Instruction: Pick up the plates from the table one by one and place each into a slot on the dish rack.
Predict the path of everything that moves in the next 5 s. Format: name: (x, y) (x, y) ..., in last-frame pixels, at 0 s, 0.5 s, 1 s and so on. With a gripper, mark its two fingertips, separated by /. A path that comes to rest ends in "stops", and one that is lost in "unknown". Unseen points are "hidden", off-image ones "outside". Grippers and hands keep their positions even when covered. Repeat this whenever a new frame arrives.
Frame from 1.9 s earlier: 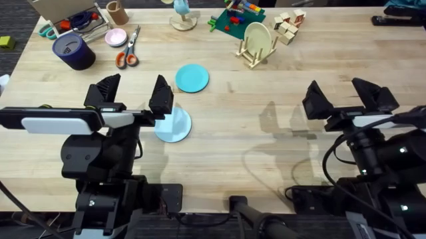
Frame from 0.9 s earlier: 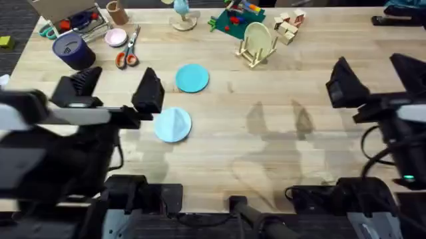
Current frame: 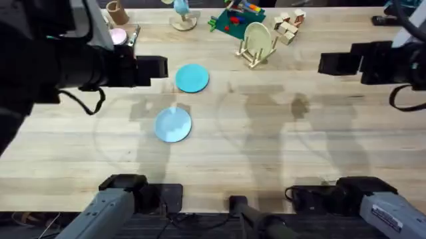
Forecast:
robot's left gripper: (116, 68)/(155, 67) (142, 73)/(142, 73) (146, 87)/(147, 87) (159, 91)/(159, 91) (161, 93)/(161, 93) (168, 100)/(168, 100) (165, 111)/(165, 111) (163, 111)/(163, 111) (167, 114)/(167, 114) stops
robot's right gripper: (326, 63)/(366, 62) (325, 64)/(365, 63) (325, 64)/(365, 63) (325, 64)/(365, 63) (325, 64)/(365, 63) (325, 63)/(365, 62) (325, 63)/(365, 62) (325, 63)/(366, 61) (326, 59)/(366, 58) (326, 59)/(366, 58) (291, 61)/(321, 64)

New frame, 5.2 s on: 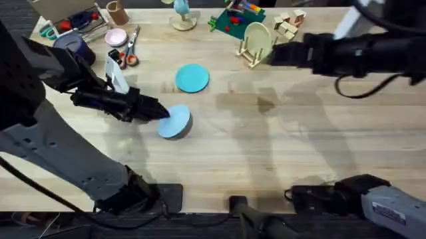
light blue plate: (173, 121) (173, 121) (173, 121) (173, 121) (173, 120) (174, 118) (175, 115) (184, 86) (216, 71) (243, 46) (267, 17)
robot's left gripper: (167, 114)/(167, 114) (167, 114)/(167, 114) (167, 114)/(167, 114) (167, 114)/(167, 114) (167, 114)/(167, 114) (167, 113)/(167, 113) (165, 111)/(165, 111) (145, 92)/(145, 92) (153, 72)/(153, 72) (155, 66)/(164, 70) (141, 59)/(181, 76)
robot's right gripper: (271, 61)/(299, 64) (227, 74)/(252, 80) (196, 88)/(221, 95) (174, 105)/(197, 111) (168, 117)/(187, 122) (181, 120)/(181, 120) (184, 113)/(184, 113) (194, 79)/(194, 79) (226, 70)/(226, 70) (264, 36)/(264, 36) (279, 9)/(279, 9)

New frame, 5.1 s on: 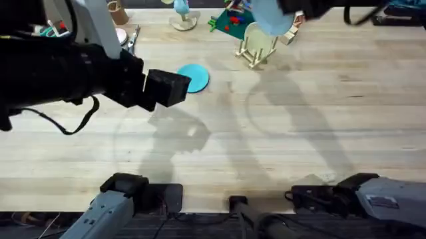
light blue plate: (272, 11) (282, 4) (283, 3) (271, 10) (259, 23) (255, 29) (254, 34) (253, 39) (253, 42) stops
robot's left gripper: (141, 59)/(181, 76) (141, 59)/(181, 76) (141, 59)/(181, 76) (141, 59)/(181, 76) (141, 59)/(181, 76) (141, 59)/(181, 76) (141, 59)/(181, 76) (141, 59)/(181, 76) (141, 59)/(181, 76) (140, 56)/(181, 74) (150, 59)/(185, 74)
robot's right gripper: outside outside outside (276, 0)/(276, 0) (263, 17)/(263, 17) (260, 23)/(260, 23) (261, 23)/(261, 23) (259, 26)/(260, 25) (257, 27)/(261, 24) (266, 22)/(289, 1) (286, 41)/(319, 22)

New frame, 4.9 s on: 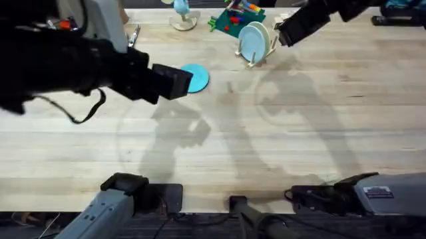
robot's left gripper: (147, 58)/(183, 74) (170, 61)/(171, 61) (171, 54)/(171, 54) (178, 63)/(178, 63) (182, 69)/(182, 69) (184, 75)/(184, 75) stops
robot's right gripper: (284, 40)/(316, 19) (286, 70)/(319, 56) (284, 72)/(316, 59) (284, 72)/(316, 59) (284, 72)/(316, 59) (284, 72)/(316, 59) (283, 72)/(316, 59) (283, 72)/(316, 59) (283, 71)/(316, 59) (277, 70)/(308, 60) (233, 56)/(264, 58)

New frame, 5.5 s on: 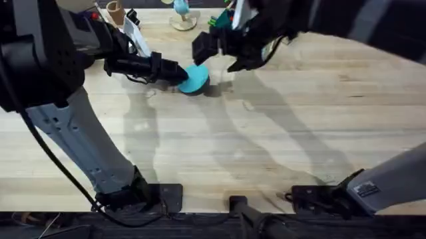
teal plate: (193, 78) (193, 78) (192, 78) (192, 73) (207, 55) (241, 37) (274, 18) (284, 10) (289, 6) (293, 2) (286, 7)
robot's left gripper: (186, 74)/(186, 74) (186, 74)/(186, 74) (186, 74)/(186, 74) (185, 74)/(185, 74) (174, 59)/(174, 59) (179, 57)/(179, 57) (164, 60)/(188, 75) (155, 56)/(193, 77) stops
robot's right gripper: (200, 62)/(229, 68) (189, 71)/(212, 81) (198, 77)/(199, 77) (198, 76)/(198, 76) (213, 51)/(213, 51) (259, 40)/(259, 40) (288, 13)/(288, 13) outside outside outside (289, 0)/(289, 0)

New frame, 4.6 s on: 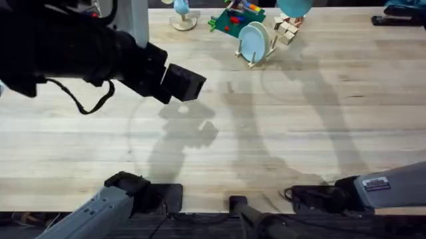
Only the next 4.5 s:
teal plate: (294, 1) (284, 9) (274, 17) (266, 22) (264, 25) (259, 18) (259, 24) (259, 26) (261, 31) (263, 35)
robot's right gripper: outside (288, 2)/(288, 2) (280, 12)/(280, 12) (272, 18)/(272, 18) (270, 21)/(270, 21) (265, 15)/(265, 15) (265, 20)/(265, 20) stops

